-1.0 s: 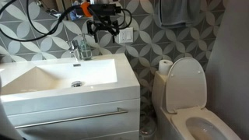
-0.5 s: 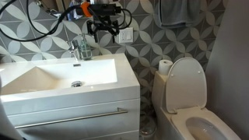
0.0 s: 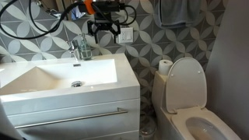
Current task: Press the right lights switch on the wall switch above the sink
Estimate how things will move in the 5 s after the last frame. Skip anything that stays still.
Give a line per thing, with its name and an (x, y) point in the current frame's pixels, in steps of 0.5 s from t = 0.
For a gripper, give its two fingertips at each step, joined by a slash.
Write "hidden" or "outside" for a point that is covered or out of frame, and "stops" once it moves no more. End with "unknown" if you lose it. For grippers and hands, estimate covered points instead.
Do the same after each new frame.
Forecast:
gripper: (115, 43)/(98, 43) (129, 37)/(111, 39) (137, 36)/(127, 38) (138, 38)/(136, 38) (135, 41)/(134, 41) (135, 41)/(135, 41) (133, 41)/(133, 41) (132, 40)/(132, 40) (131, 40)/(131, 40) (132, 40)/(132, 40) (129, 40)/(125, 40)

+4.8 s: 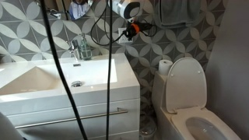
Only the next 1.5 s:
gripper: (130, 40)/(129, 41) (128, 37)/(120, 39) (120, 25)/(106, 27) (102, 12)/(88, 15)

